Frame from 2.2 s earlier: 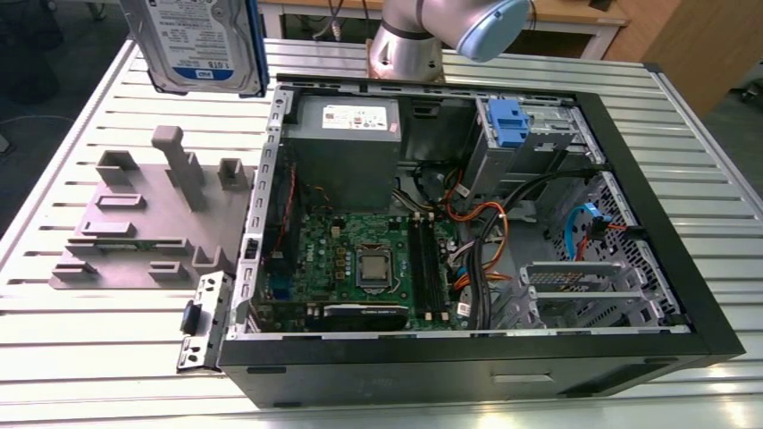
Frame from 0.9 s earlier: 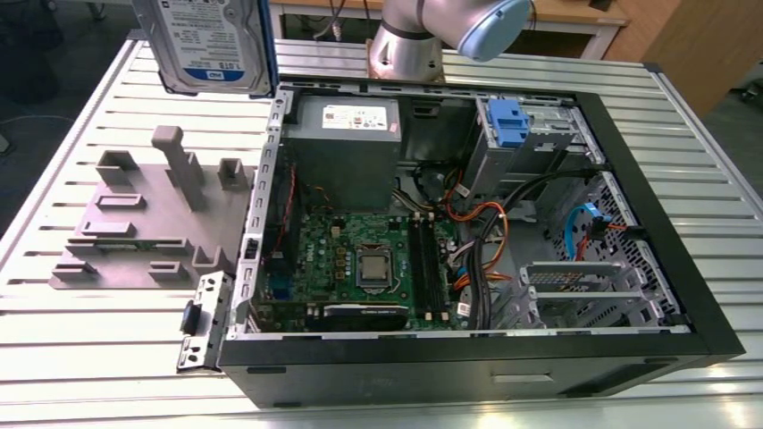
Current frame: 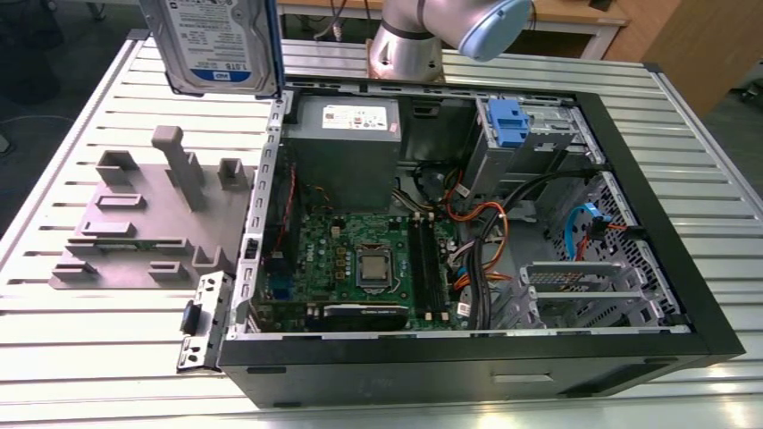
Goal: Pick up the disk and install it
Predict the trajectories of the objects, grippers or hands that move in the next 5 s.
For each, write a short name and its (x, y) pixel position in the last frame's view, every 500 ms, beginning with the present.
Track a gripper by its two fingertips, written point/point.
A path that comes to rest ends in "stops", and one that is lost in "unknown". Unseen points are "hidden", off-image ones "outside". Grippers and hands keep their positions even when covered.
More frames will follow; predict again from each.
hard disk in blue caddy: (211, 11) (217, 11) (222, 11) (224, 11) (227, 11) (228, 11) (230, 11) stops

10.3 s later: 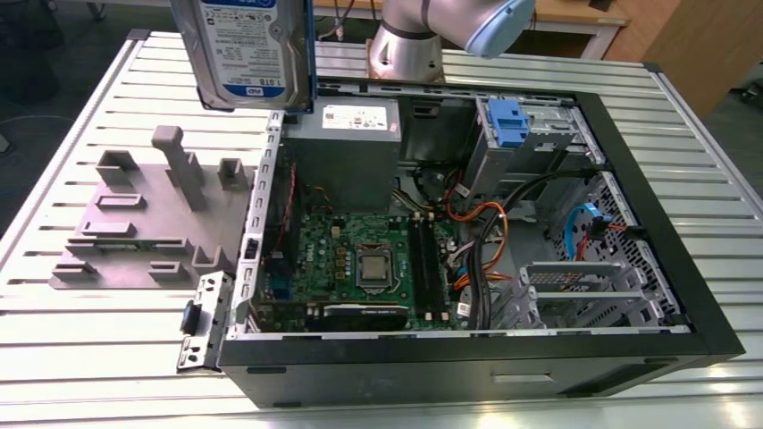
hard disk in blue caddy: (244, 21) (252, 23) (260, 25) (262, 26) (264, 28) (273, 29) (277, 30) (278, 31) (278, 32) (281, 33) (289, 34)
gripper: outside outside outside outside outside outside outside/(229, 0) stops

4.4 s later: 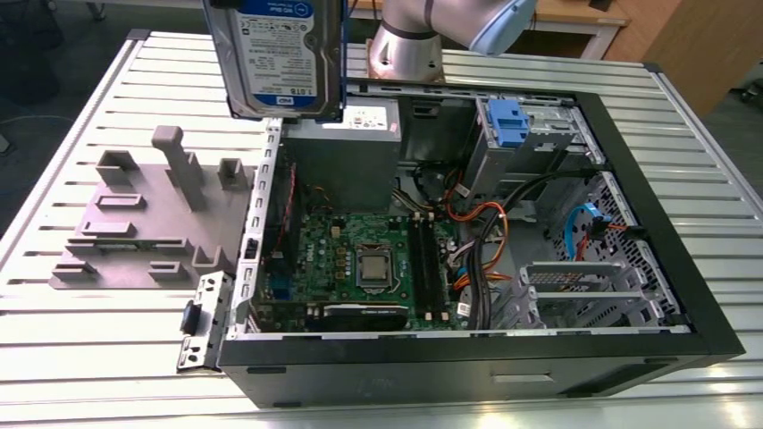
hard disk in blue caddy: (279, 32) (287, 34) (295, 36) (301, 39) (306, 42) (326, 45) (340, 47) (346, 49) (353, 50) stops
gripper: outside/(229, 3) outside/(230, 6) outside/(249, 8) outside/(255, 10) outside/(258, 15) (280, 0)/(275, 17) (302, 3)/(298, 20) (313, 7)/(310, 24) stops

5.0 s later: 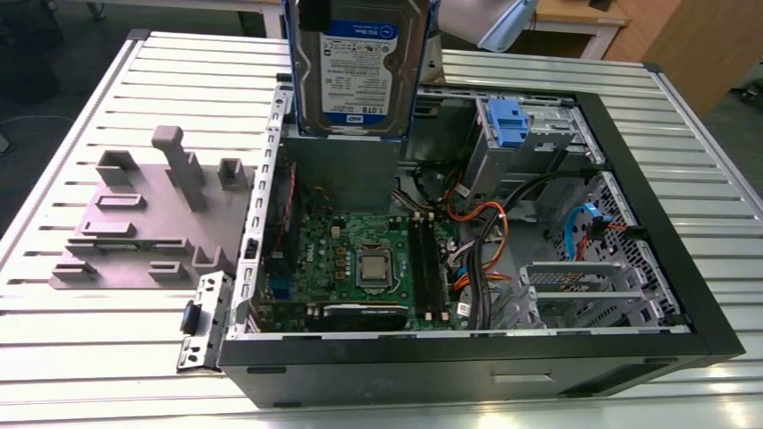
hard disk in blue caddy: (356, 51) (362, 52) (367, 54) (370, 57) (380, 61) (396, 64) (410, 66) (424, 68) (438, 70) stops
gripper: (317, 9)/(315, 26) (319, 9)/(317, 26) (328, 10)/(325, 27) (331, 12)/(329, 30) (335, 16)/(333, 34) (356, 19)/(355, 38) (378, 22)/(378, 41) (394, 25)/(396, 43) (403, 26)/(405, 44) stops

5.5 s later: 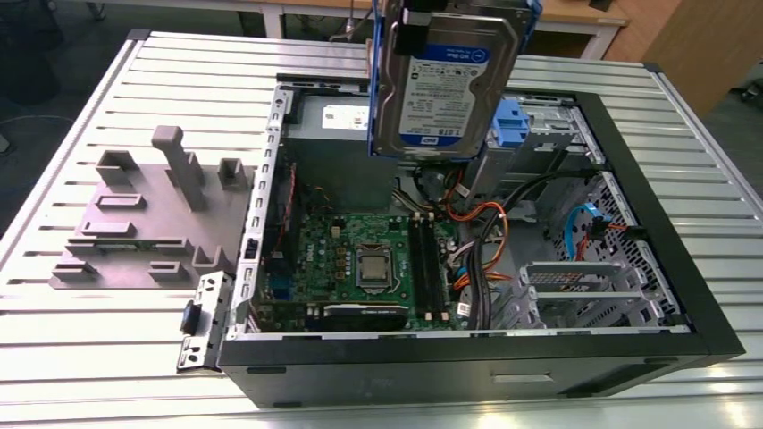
hard disk in blue caddy: (440, 76) (441, 78) (442, 81) (442, 82) (443, 83) (443, 85) (444, 87) (444, 88) (444, 90) (445, 94) (445, 98)
gripper: (404, 31)/(406, 49) (404, 34)/(406, 52) (405, 35)/(407, 54) (405, 36)/(407, 55) (405, 37)/(407, 56) (405, 38)/(407, 57) (405, 40)/(407, 59) (405, 40)/(408, 59) (405, 42)/(408, 61) stops

